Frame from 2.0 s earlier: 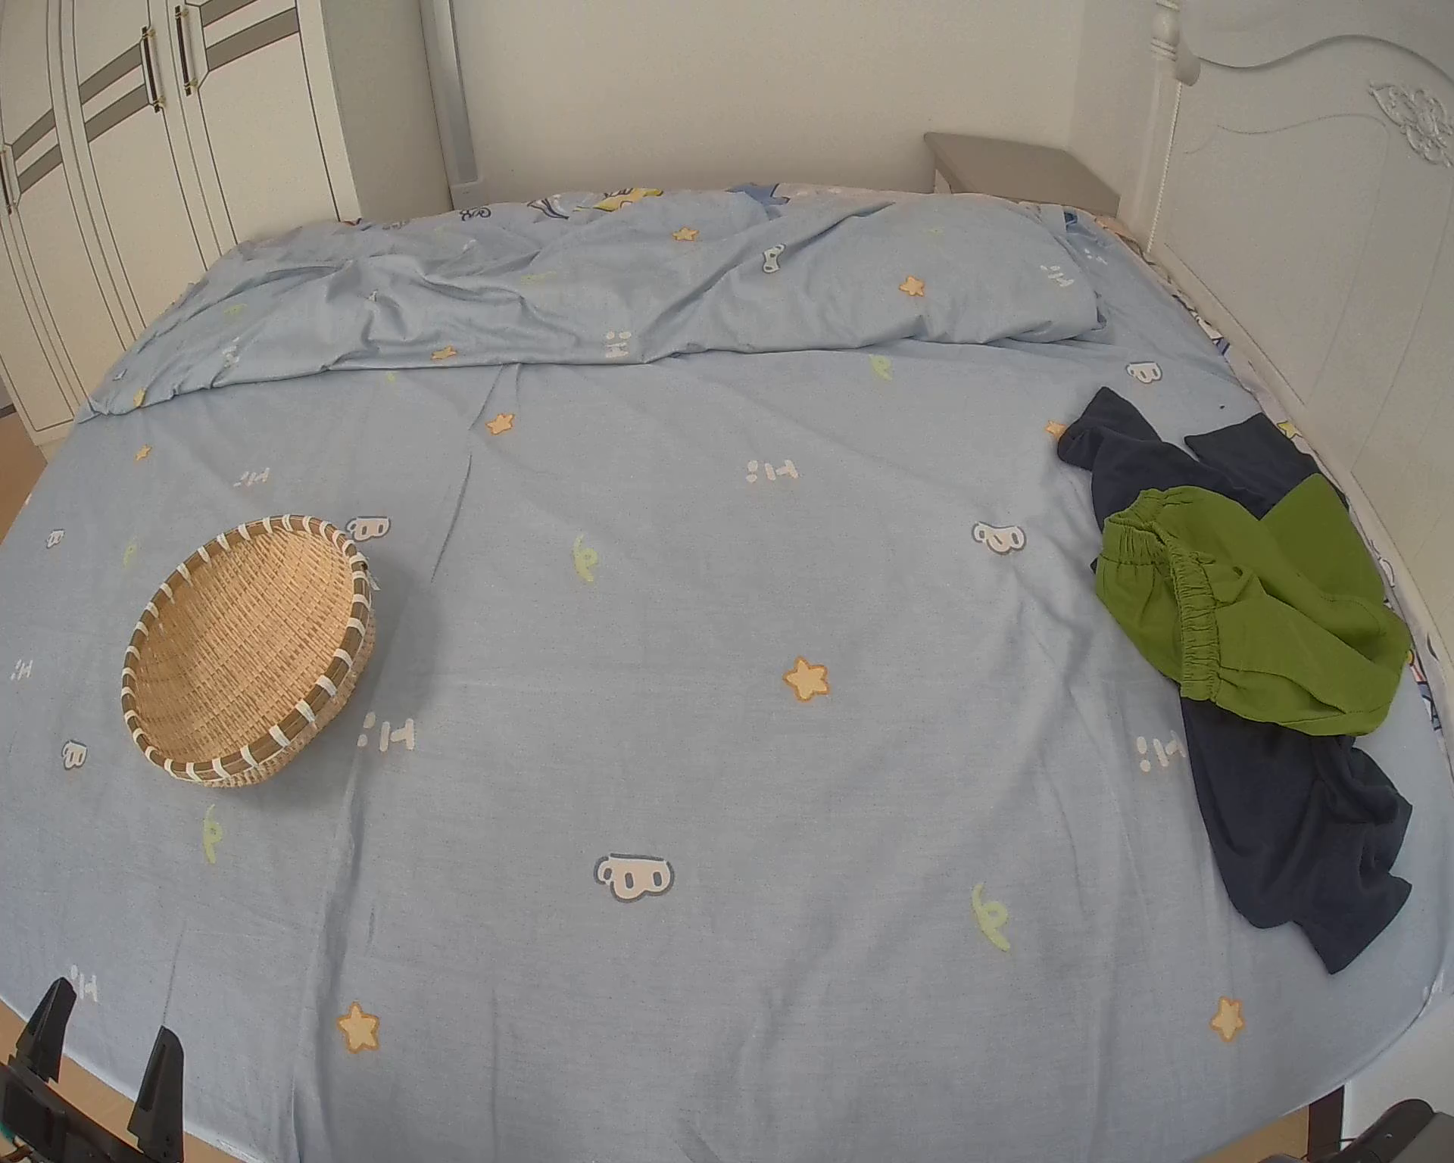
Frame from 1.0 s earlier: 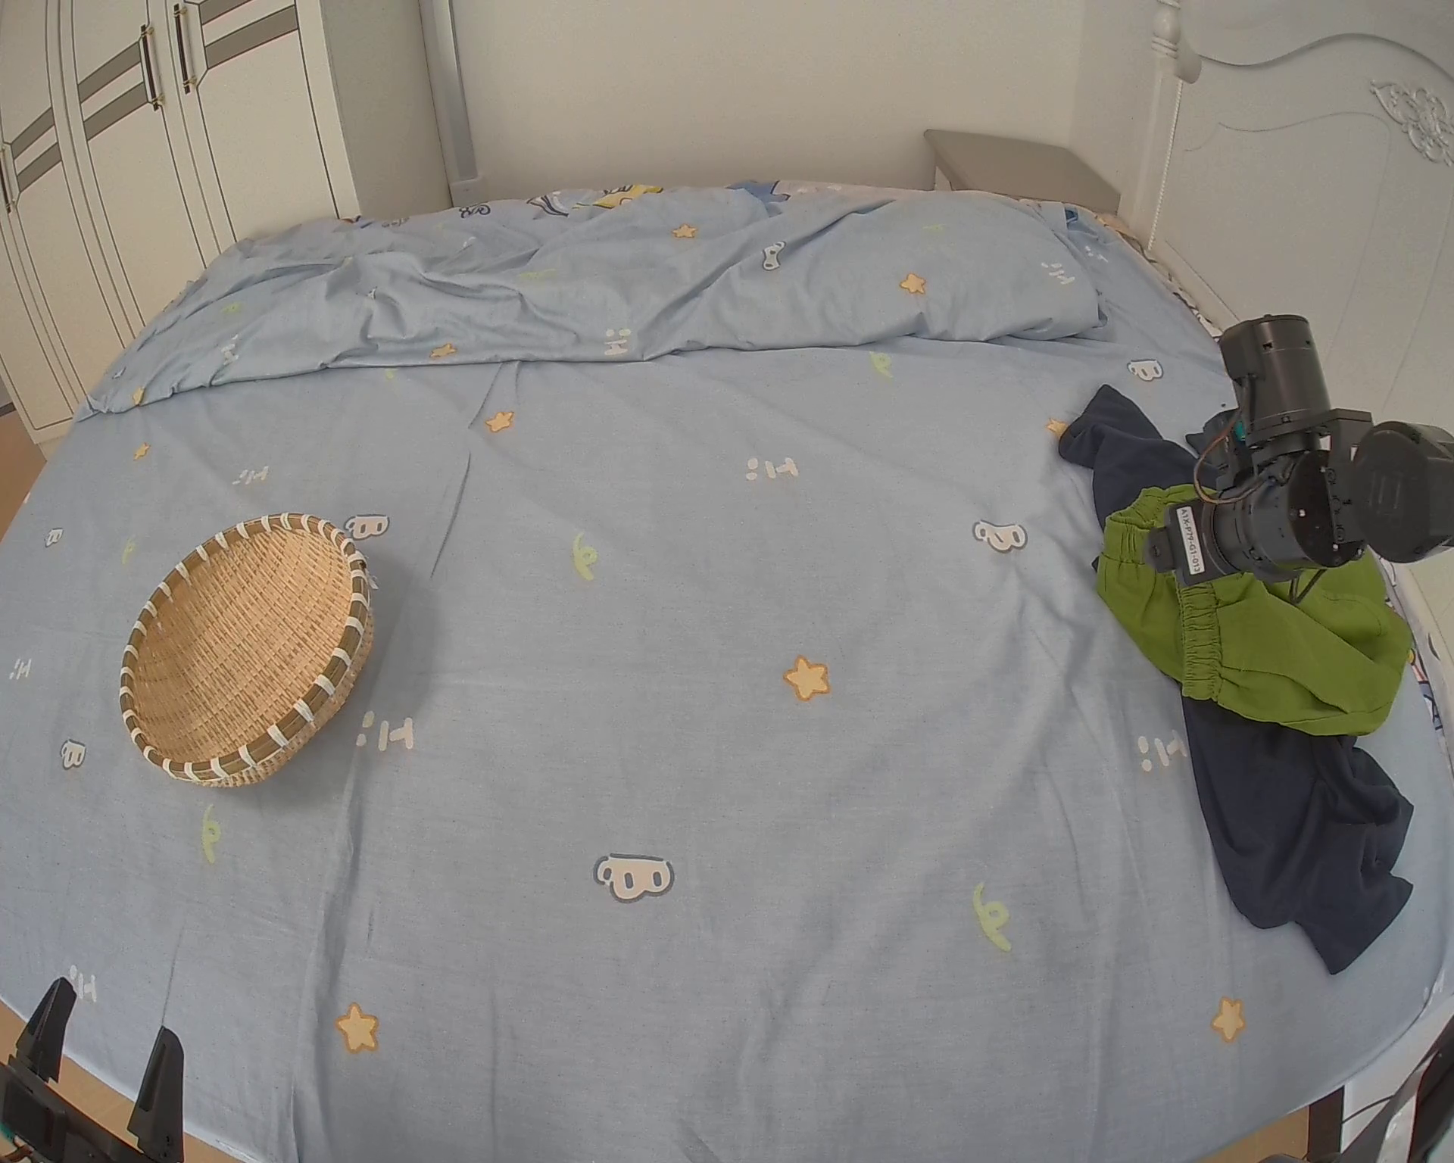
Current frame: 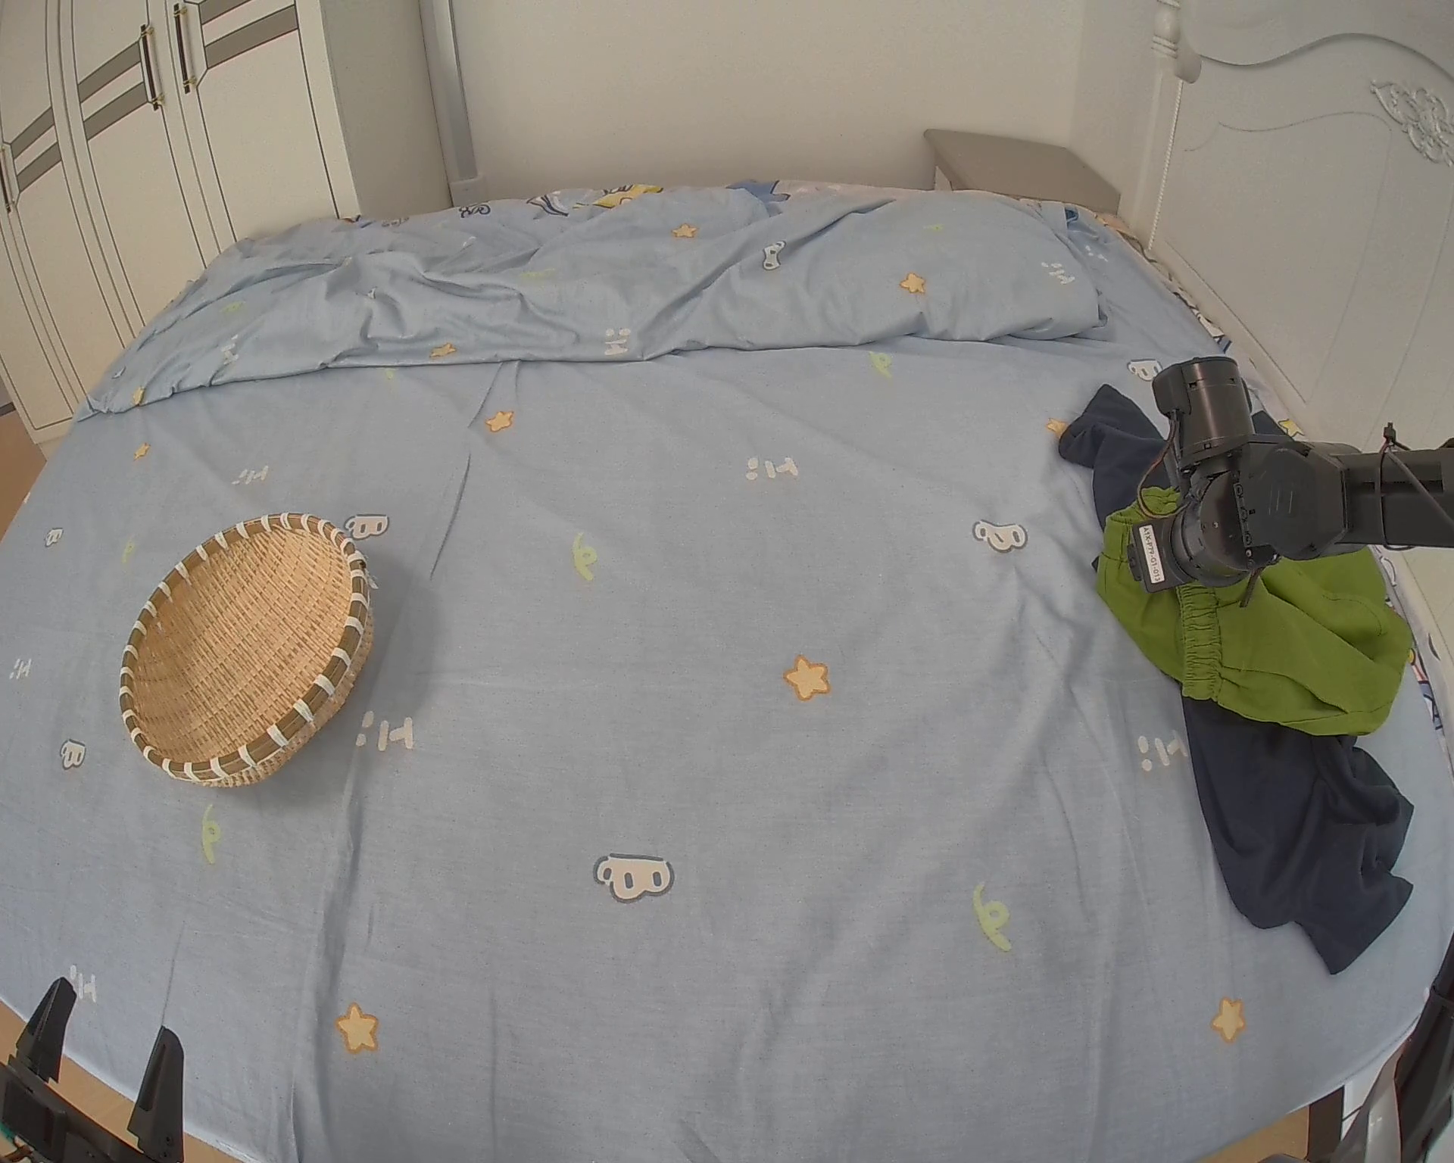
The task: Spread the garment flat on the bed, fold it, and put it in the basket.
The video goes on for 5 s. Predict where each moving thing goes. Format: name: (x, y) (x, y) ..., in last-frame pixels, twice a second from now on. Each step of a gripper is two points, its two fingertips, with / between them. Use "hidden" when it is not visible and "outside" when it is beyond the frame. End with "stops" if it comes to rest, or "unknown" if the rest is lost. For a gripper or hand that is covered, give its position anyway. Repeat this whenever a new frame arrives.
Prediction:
green drawstring shorts: (1250, 607) (1256, 613) (1261, 604) (1234, 625) (1219, 621) (1144, 626) (1043, 659) (952, 707) (861, 756) stops
robot's right gripper: (1134, 566)/(1216, 540) (1171, 556)/(1182, 553) (1153, 565)/(1166, 566) (1083, 579)/(1098, 582) (1066, 541)/(1081, 544) (995, 478)/(1010, 483) (814, 464)/(832, 472) (640, 562)/(659, 568) (561, 644)/(713, 670) (766, 569)/(903, 617) (1004, 674)/(1095, 718)

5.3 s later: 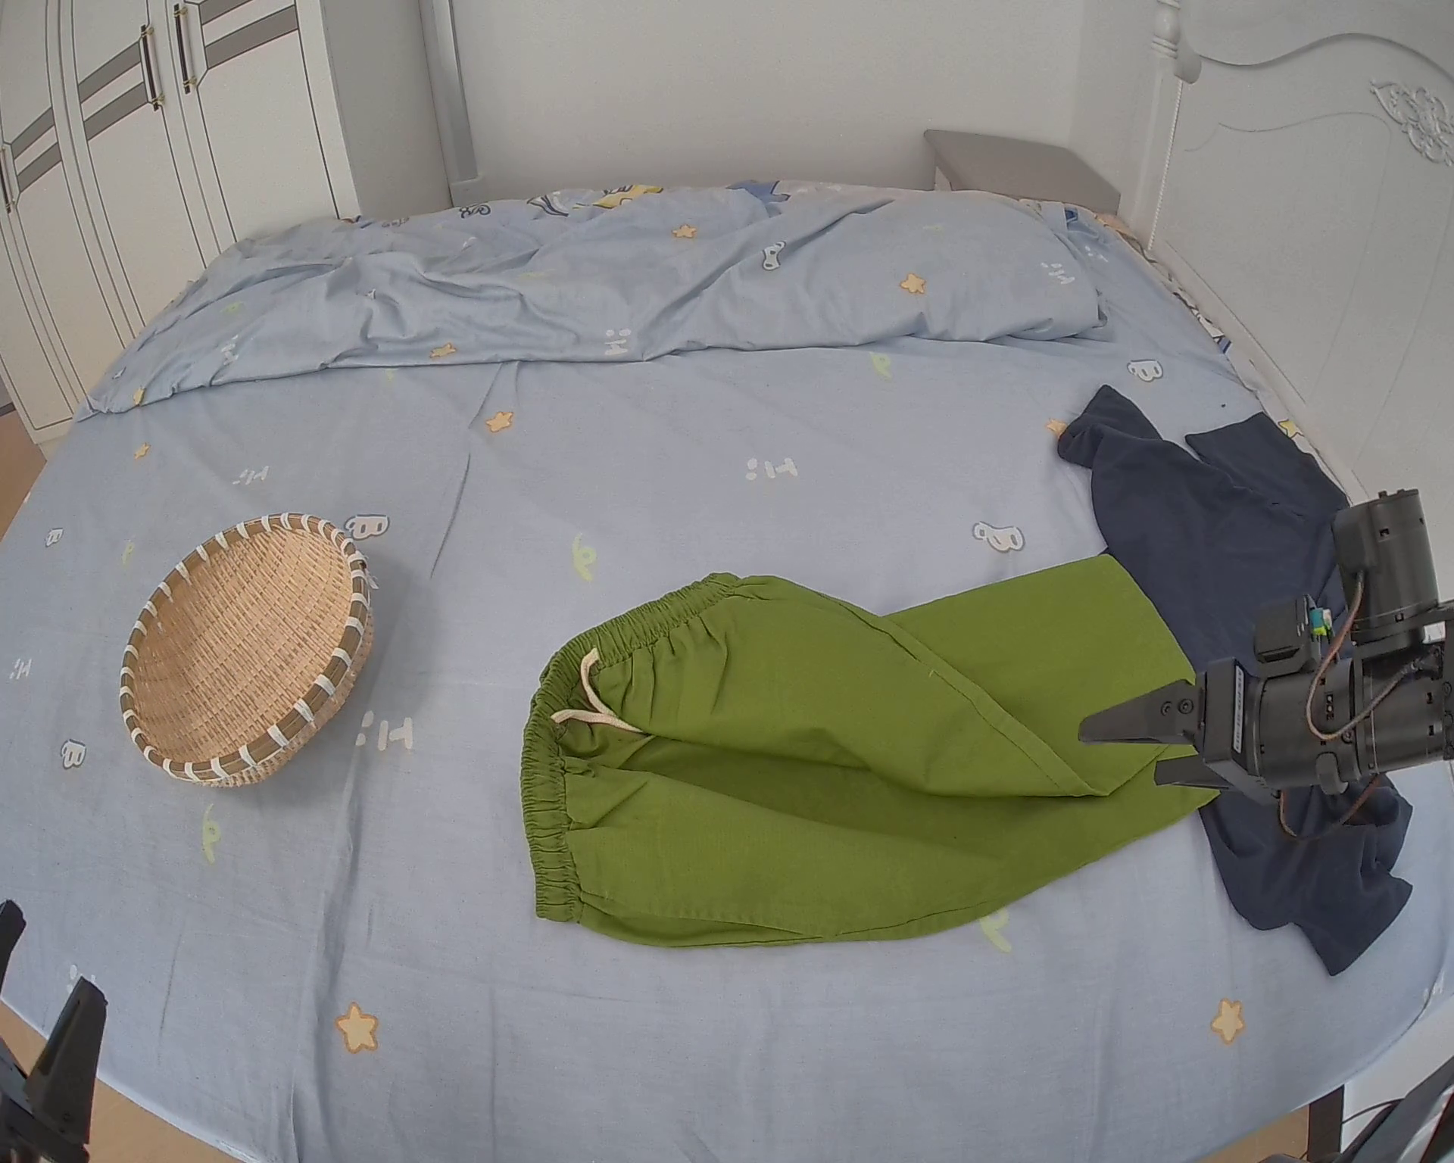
green drawstring shorts: (861, 756) (861, 756) (861, 756) (861, 756) (861, 756) (843, 766) (824, 776) (798, 790) (768, 806) stops
robot's left gripper: (10, 896)/(83, 977) (257, 843)/(296, 901) (480, 867)/(530, 897) (522, 903)/(558, 901) (534, 898)/(567, 886) (556, 886)/(574, 876) (533, 885)/(536, 882) (397, 905)/(396, 899) (382, 910)/(381, 906) (385, 916)/(385, 912) (390, 921)/(389, 917)
robot's right gripper: (1076, 734)/(1150, 771) (1097, 765)/(1158, 792) (1073, 784)/(1135, 791) (1049, 806)/(1112, 796) (1045, 812)/(1109, 799) (1041, 819)/(1107, 804) (1049, 808)/(1114, 797) (1074, 872)/(1136, 864) (1084, 909)/(1130, 926) (1071, 910)/(1110, 934) (1062, 945)/(1102, 970)

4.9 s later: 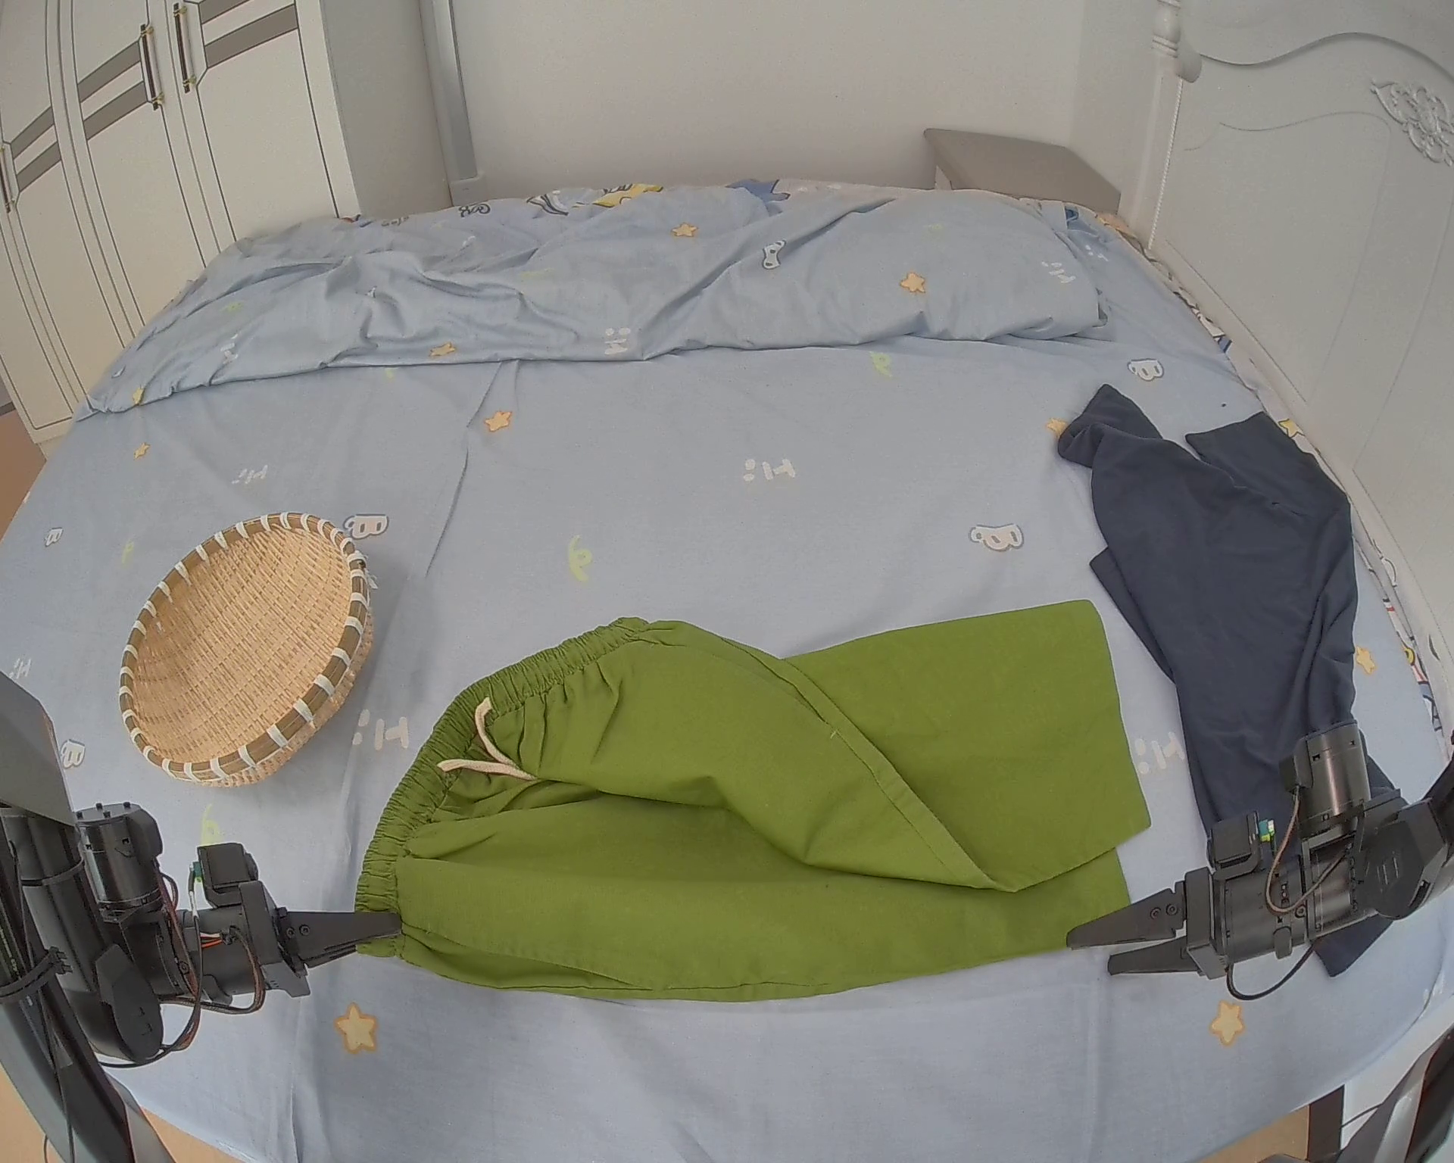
green drawstring shorts: (770, 809) (770, 809) (770, 809) (770, 809) (773, 811) (781, 840) (786, 887) (785, 927) (779, 938) stops
robot's left gripper: (388, 919)/(388, 915) (390, 923)/(389, 919) (389, 922)/(388, 918) (389, 923)/(388, 919) (389, 923)/(388, 919) (387, 948)/(386, 942) (372, 995)/(373, 991) (377, 1059)/(381, 1057) (371, 1067)/(376, 1066) (352, 1067)/(396, 1063) (291, 995)/(356, 1001)
robot's right gripper: (1063, 941)/(1102, 967) (1059, 917)/(1098, 948) (1063, 888)/(1097, 931) (1079, 876)/(1105, 918) (1092, 900)/(1094, 903) (1120, 924)/(1122, 928) (1146, 999)/(1149, 1000) (1136, 1038)/(1139, 1039) (1127, 1052)/(1130, 1053) (1103, 1050)/(1149, 1055) (1130, 962)/(1175, 954)

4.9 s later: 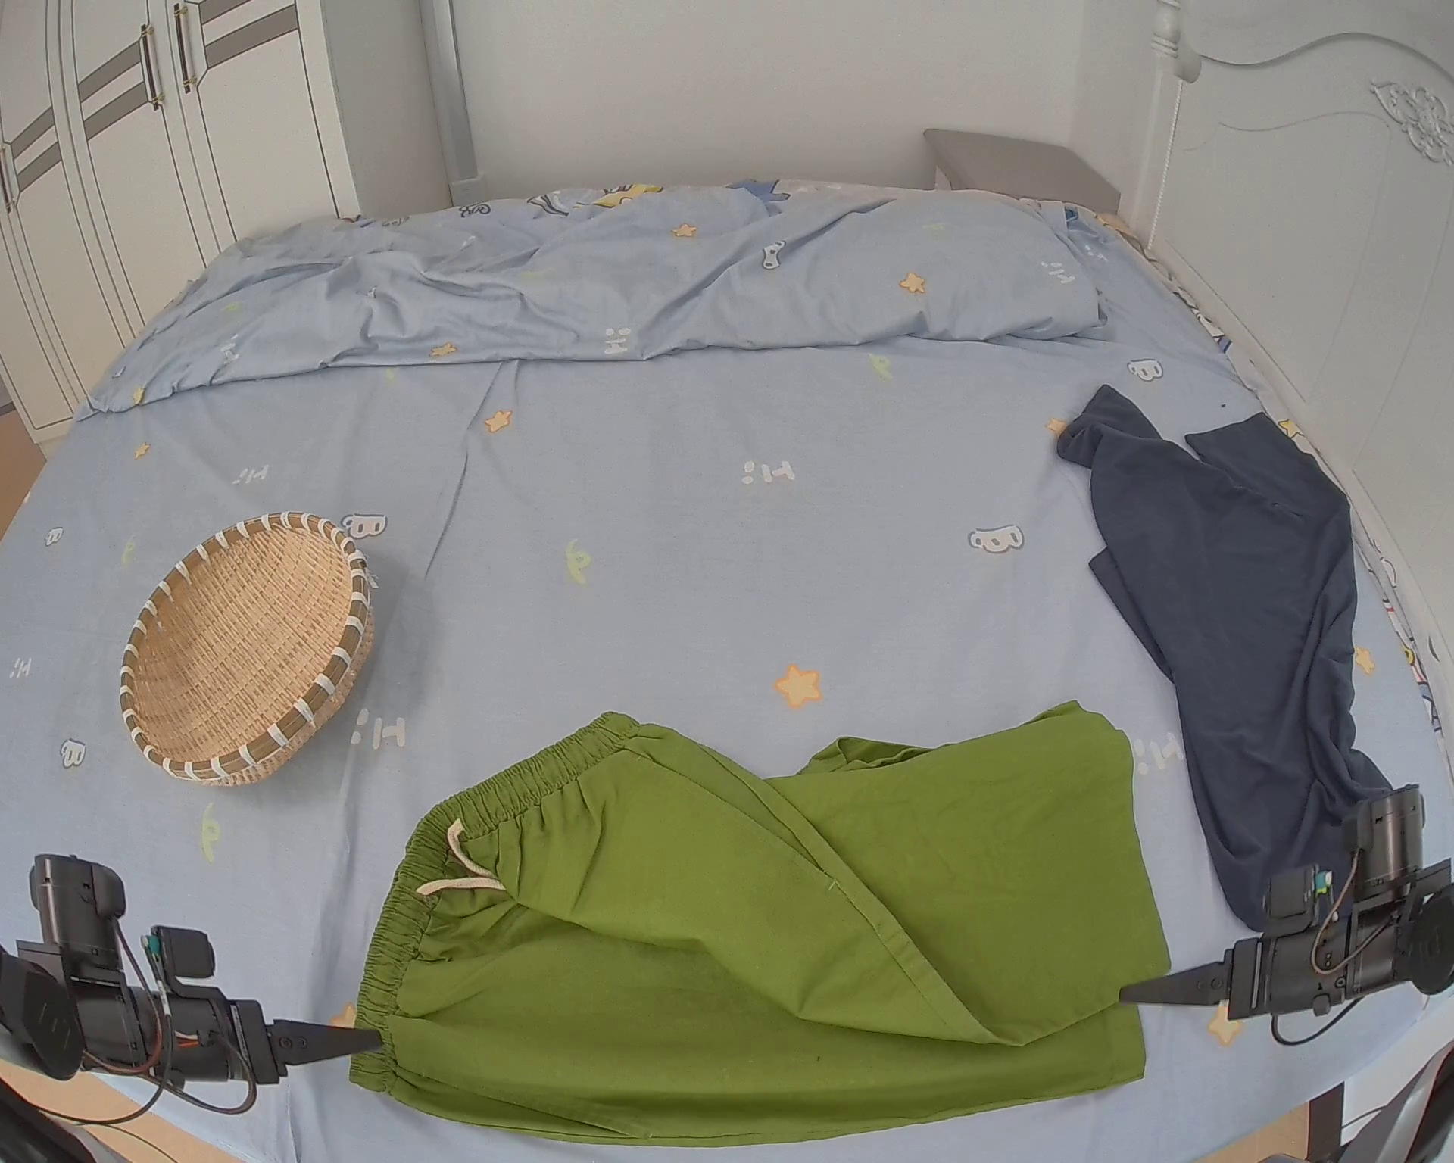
green drawstring shorts: (775, 938) (775, 938) (775, 938) (775, 938) (775, 940) (774, 939) (772, 934) (745, 886) stops
robot's left gripper: (311, 1028)/(370, 1031) (280, 772)/(353, 780) (441, 605)/(523, 601) (549, 684)/(631, 685) (572, 714)/(653, 718) (611, 729)/(618, 729) (592, 698)/(599, 699) (504, 581)/(510, 579) (496, 581)/(502, 578) stops
robot's right gripper: (1118, 995)/(1163, 991) (1181, 818)/(1223, 803) (1167, 631)/(1206, 614) (1132, 636)/(1176, 620) (1112, 651)/(1160, 634) (1113, 646)/(1163, 630) (1114, 644)/(1163, 629) (1118, 641)/(1167, 627) (1123, 752)/(1171, 739) (1136, 836)/(1181, 821) (1104, 880)/(1151, 855)

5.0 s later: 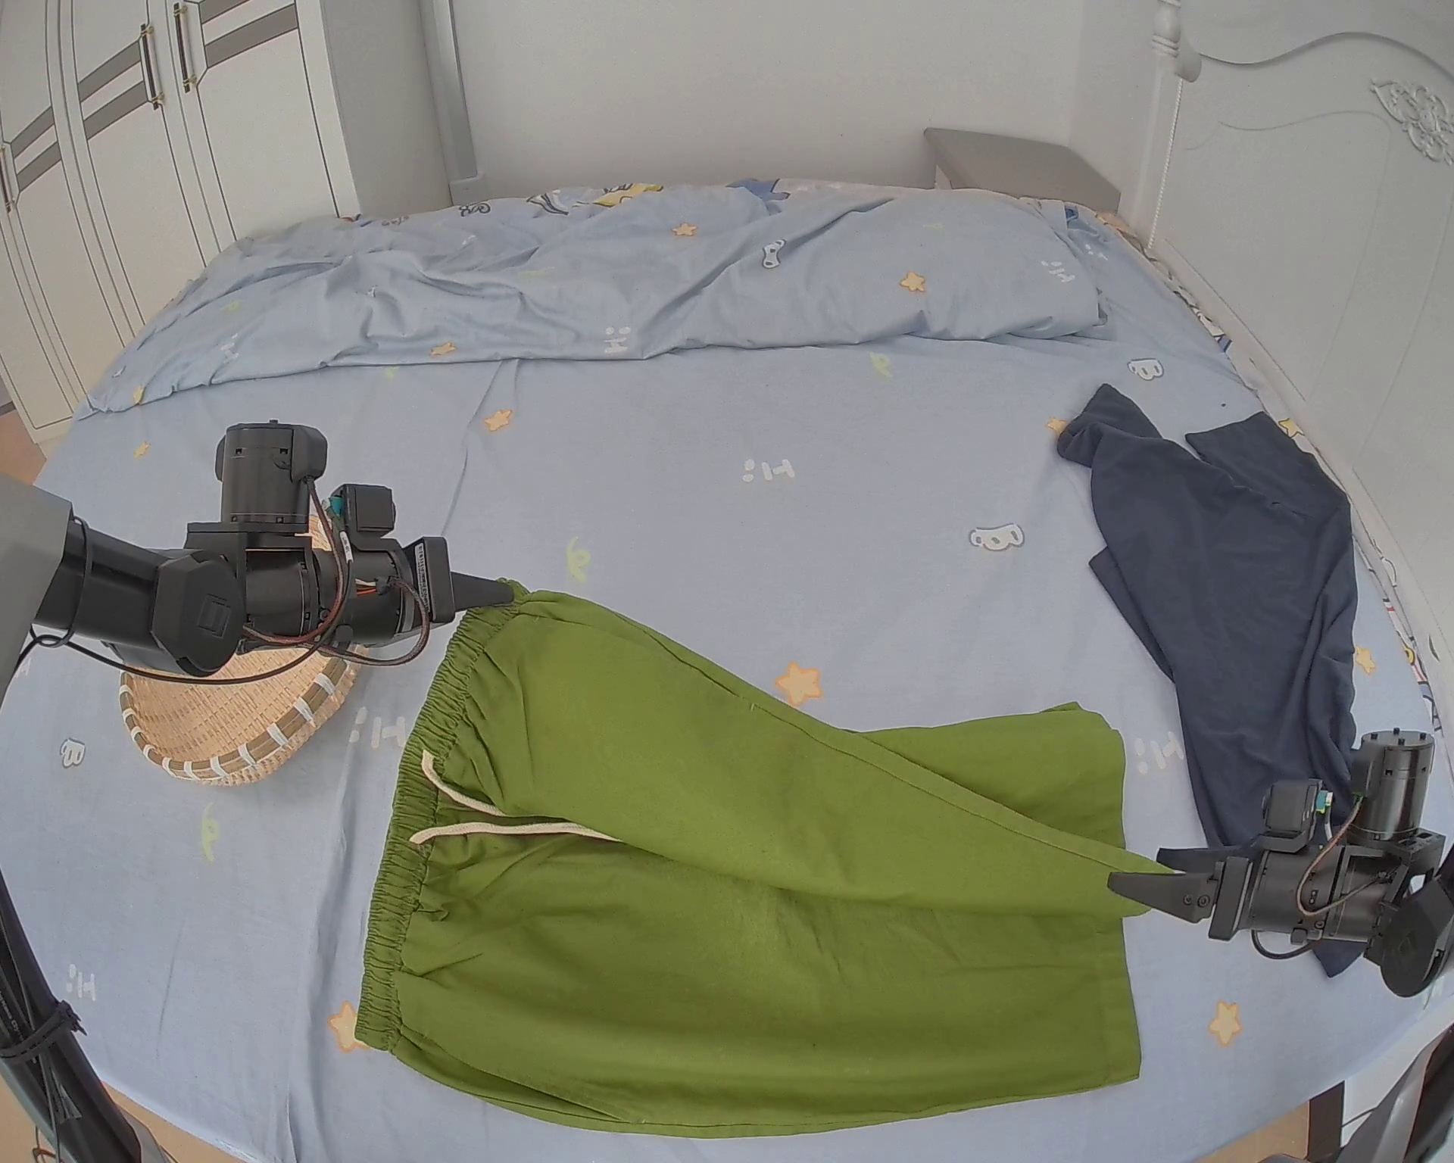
green drawstring shorts: (745, 886) (745, 886) (748, 877) (751, 867) (753, 818) (748, 790) (743, 781) (745, 780) (745, 785) (753, 800) (757, 806)
robot's left gripper: (494, 588)/(500, 586) (494, 591)/(500, 589) (491, 596)/(497, 594) (474, 598)/(480, 595) (421, 542)/(427, 538) (403, 509)/(408, 506) (407, 513)/(412, 510) (416, 502)/(421, 500) (420, 513)/(425, 511) (406, 526)/(452, 509) (414, 530)/(476, 508)
robot's right gripper: (1104, 880)/(1151, 855) (1117, 889)/(1120, 887) (1129, 846)/(1132, 844) (1160, 733)/(1163, 731) (1145, 519)/(1148, 519) (1082, 469)/(1086, 470) (1052, 477)/(1056, 478) (1044, 486)/(1048, 487) (1029, 495)/(1034, 497) (1011, 504)/(1032, 512) (997, 510)/(1051, 531)

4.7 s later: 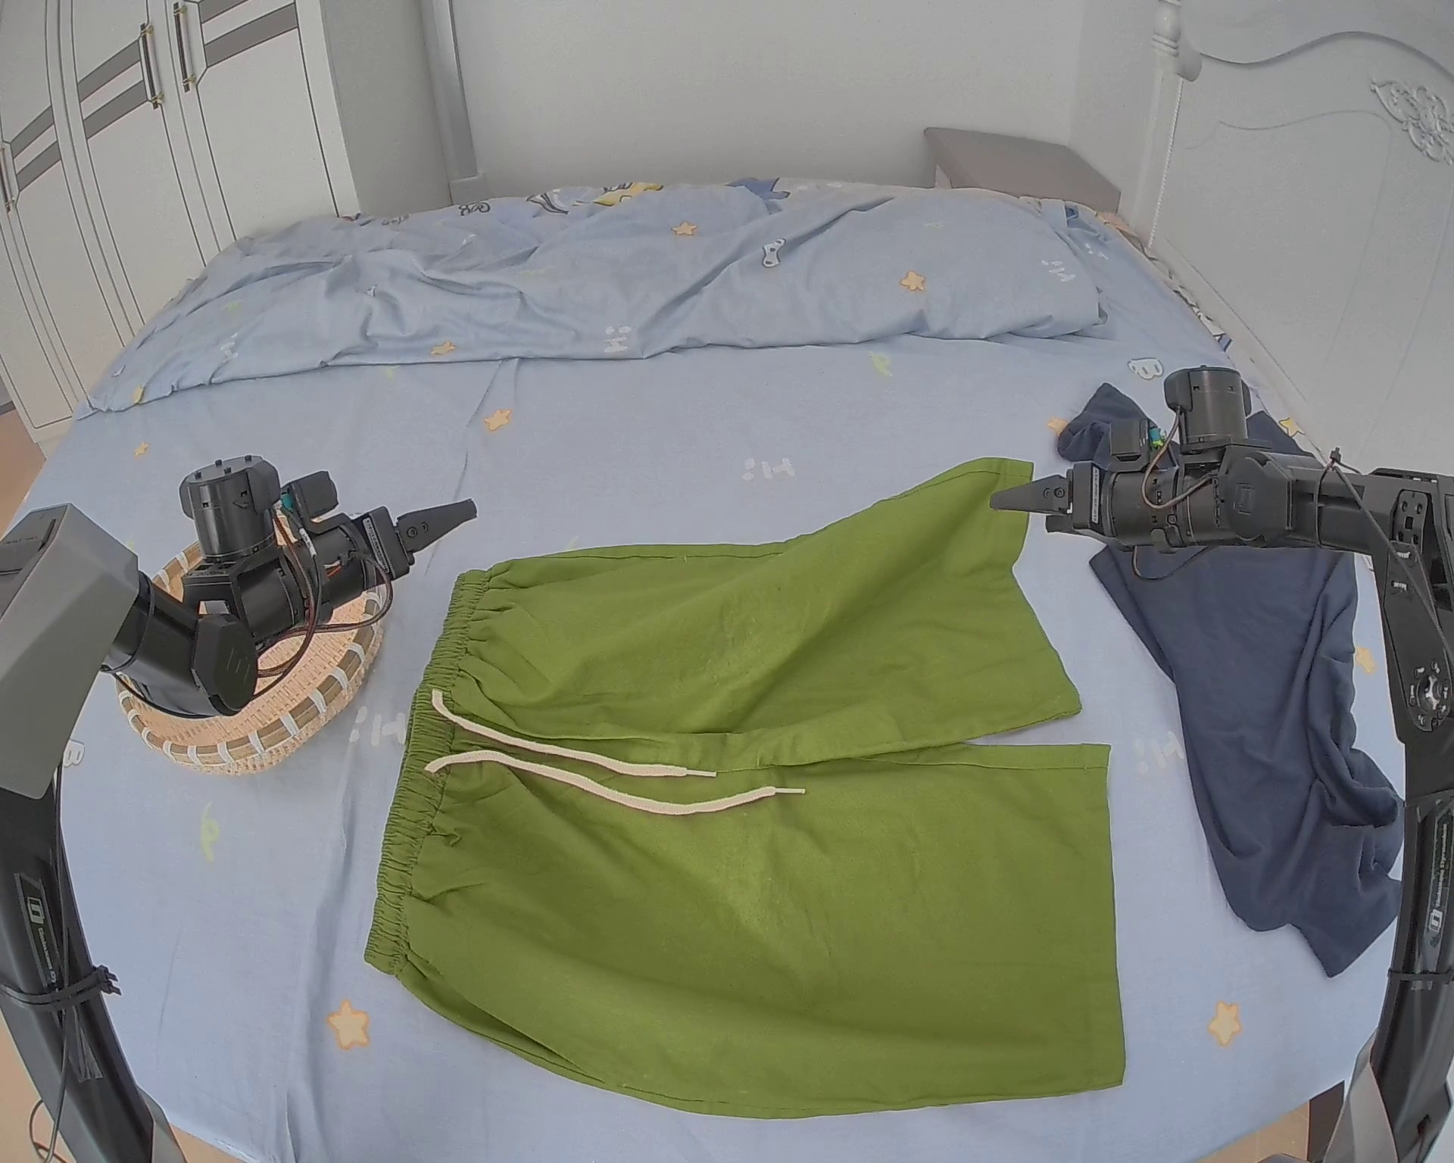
robot's left gripper: (403, 527)/(463, 505) (416, 528)/(478, 506) (411, 518)/(474, 496) (407, 509)/(470, 487) (406, 509)/(469, 487) (406, 509)/(469, 487) (407, 512)/(470, 490) (410, 519)/(473, 497) (410, 520)/(470, 489) (406, 685)/(460, 629) (390, 948)/(437, 919)
robot's right gripper: (990, 506)/(1043, 525) (1004, 539)/(1060, 563) (1025, 649)/(1083, 678) (1015, 658)/(1073, 685) (1006, 671)/(1058, 695) (1038, 695)/(1041, 697) (1088, 716)/(1091, 718) (1100, 743)/(1102, 744) (1074, 719)/(1128, 747) (1114, 750)/(1163, 774) (1119, 831)/(1165, 833)

